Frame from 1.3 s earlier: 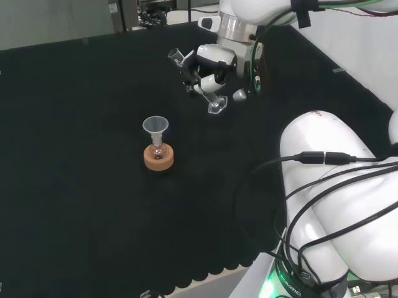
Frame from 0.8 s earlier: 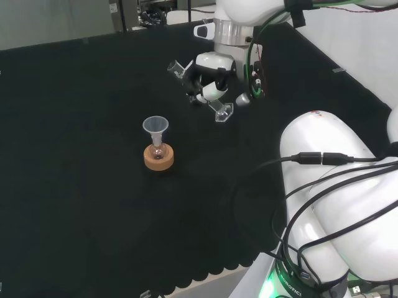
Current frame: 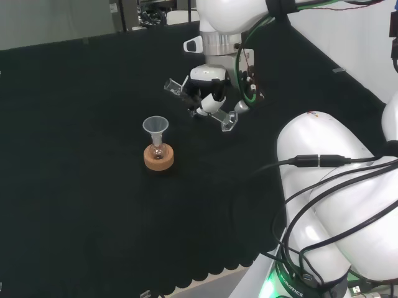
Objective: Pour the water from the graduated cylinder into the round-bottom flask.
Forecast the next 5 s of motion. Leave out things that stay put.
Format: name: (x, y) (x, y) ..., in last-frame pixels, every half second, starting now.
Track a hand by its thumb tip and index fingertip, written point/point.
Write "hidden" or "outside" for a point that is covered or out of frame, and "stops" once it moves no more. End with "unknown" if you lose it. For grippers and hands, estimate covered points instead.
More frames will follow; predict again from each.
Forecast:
clear glass graduated cylinder: (200, 104) (198, 107) (196, 114) (198, 114) (199, 116) (199, 118) (199, 117) (198, 115) stops
five-fingered robot hand: (197, 113)/(190, 101) (195, 115)/(188, 104) (194, 122)/(187, 112) (196, 124)/(188, 114) (198, 126)/(188, 116) (198, 128)/(188, 119) (198, 128)/(188, 119) stops

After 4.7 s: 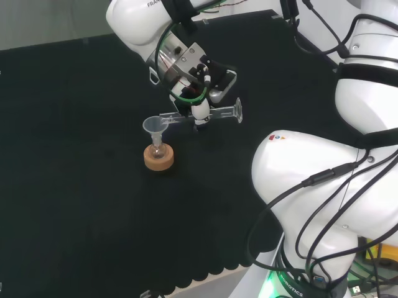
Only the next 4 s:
clear glass graduated cylinder: (200, 114) (199, 114) (197, 114) (197, 113) (196, 112) (195, 111) (195, 109) (196, 106) (195, 103)
five-fingered robot hand: (200, 126)/(188, 117) (200, 125)/(188, 117) (197, 125)/(185, 117) (197, 124)/(185, 116) (196, 123)/(184, 114) (195, 121)/(183, 112) (194, 120)/(183, 110) (195, 115)/(185, 105) (194, 112)/(185, 101)

